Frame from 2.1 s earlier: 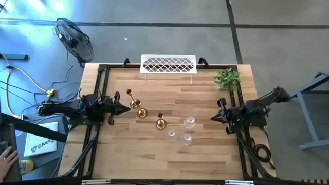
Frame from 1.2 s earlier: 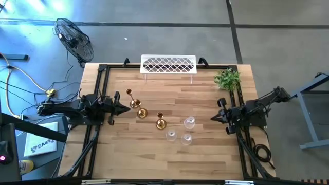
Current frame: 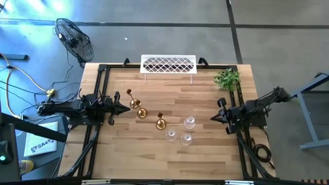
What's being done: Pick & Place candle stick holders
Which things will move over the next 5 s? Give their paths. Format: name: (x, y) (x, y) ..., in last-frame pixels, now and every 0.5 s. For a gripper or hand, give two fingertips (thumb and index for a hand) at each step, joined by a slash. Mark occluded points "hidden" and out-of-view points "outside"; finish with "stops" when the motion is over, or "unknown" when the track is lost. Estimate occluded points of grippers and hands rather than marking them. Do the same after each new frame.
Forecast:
robot's left gripper: (131, 110)/(131, 110) (131, 110)/(131, 110) (131, 110)/(131, 110) (131, 109)/(130, 109) (130, 105)/(128, 111) (121, 97)/(119, 104) (108, 76)/(110, 81) (114, 88)/(117, 93) (120, 94)/(123, 99) (125, 97)/(128, 101) (128, 97)/(131, 101)
robot's right gripper: (211, 119)/(211, 119) (211, 119)/(211, 119) (210, 116)/(210, 116) (210, 112)/(209, 111) (211, 112)/(211, 104) (212, 112)/(212, 102) (212, 109)/(212, 99) (214, 108)/(214, 99) stops

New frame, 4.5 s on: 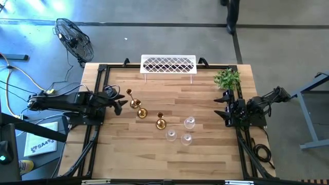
gold candlestick holder: (133, 99) (133, 99) (133, 99) (133, 99) (133, 99) (132, 98) (131, 92) (126, 78) (139, 60) (145, 44) (148, 45)
robot's left gripper: (125, 97)/(128, 101) (128, 97)/(131, 101) (129, 95)/(131, 99) (129, 93)/(132, 98) (132, 92)/(135, 97) (133, 94)/(133, 94) (132, 89)/(132, 89) (128, 73)/(128, 74) (141, 55)/(142, 55) (146, 35)/(146, 36) (151, 42)/(151, 42)

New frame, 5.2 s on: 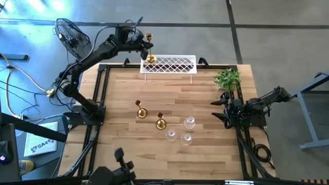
hand on the left: outside outside outside outside outside (119, 166)/(113, 158) (115, 169)/(110, 162) (108, 173)/(104, 169) outside outside outside
robot's left gripper: (152, 46)/(152, 46) (152, 47)/(152, 47) (151, 47)/(151, 47) (150, 48)/(151, 48) (150, 49)/(151, 50) (150, 49)/(151, 50) (149, 48)/(152, 52) (145, 47)/(149, 54) (136, 54)/(140, 61) (132, 77)/(132, 86) (129, 90)/(131, 99)

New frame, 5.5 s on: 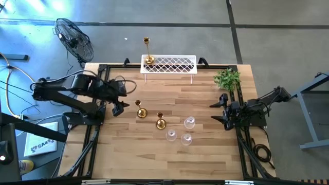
gold candlestick holder: (141, 109) (141, 109) (141, 109) (141, 109) (141, 109) (141, 109) (141, 109) (140, 109) (139, 106) (140, 98) (150, 79)
robot's left gripper: (127, 96)/(129, 105) (127, 102)/(130, 111) (131, 105)/(135, 114) (130, 106)/(134, 114) (130, 102)/(135, 110) (134, 102)/(139, 110) (138, 101)/(143, 109) (142, 103)/(144, 107) (143, 105)/(143, 105) (146, 95)/(147, 95) (150, 68)/(150, 69)

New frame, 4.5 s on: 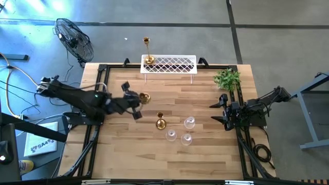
gold candlestick holder: (140, 98) (150, 79) (160, 61) (163, 52) (163, 49) (164, 49) (166, 49) (162, 49) (163, 51) stops
robot's left gripper: (146, 95)/(147, 95) (150, 68)/(150, 69) (160, 56)/(161, 57) (164, 45)/(164, 46) (165, 45)/(166, 45) (166, 44)/(166, 45) (166, 43)/(166, 43) (164, 45)/(164, 45) (163, 46)/(164, 46) (163, 46)/(163, 46) (165, 48)/(165, 48)

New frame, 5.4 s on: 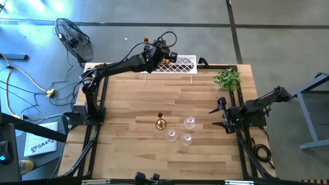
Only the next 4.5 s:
robot's left gripper: (164, 47)/(165, 47) (164, 47)/(165, 47) (164, 47)/(164, 47) (165, 47)/(166, 47) (166, 47)/(166, 48) (161, 45)/(168, 47) (162, 46)/(170, 49) (162, 48)/(170, 51) (164, 56)/(171, 60) (165, 72)/(171, 78)

